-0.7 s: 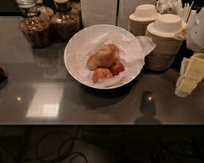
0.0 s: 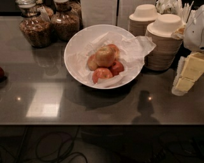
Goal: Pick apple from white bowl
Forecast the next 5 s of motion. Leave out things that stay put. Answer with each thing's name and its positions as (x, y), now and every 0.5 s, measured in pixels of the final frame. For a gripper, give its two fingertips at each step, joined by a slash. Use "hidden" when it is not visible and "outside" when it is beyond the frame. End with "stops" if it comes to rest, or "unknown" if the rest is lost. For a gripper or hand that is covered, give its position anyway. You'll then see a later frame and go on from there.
robot gripper with yellow fingers: (178, 93)/(173, 36) (166, 90)/(160, 33) (155, 88)/(146, 31) (141, 85)/(139, 33) (122, 78)/(127, 34) (114, 78)/(122, 35) (108, 80)/(117, 36) (104, 79)/(113, 36) (104, 78)/(113, 37) (103, 75)/(111, 39) (102, 71)/(108, 42)

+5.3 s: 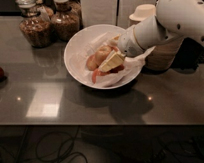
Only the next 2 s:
large red-yellow apple: (104, 56) (104, 56) (104, 56) (107, 54) (111, 46)
robot gripper with yellow fingers: (101, 69)/(106, 44) (100, 66)/(102, 47) (100, 65)/(101, 48) (104, 63)/(103, 46) (108, 56)/(106, 37)

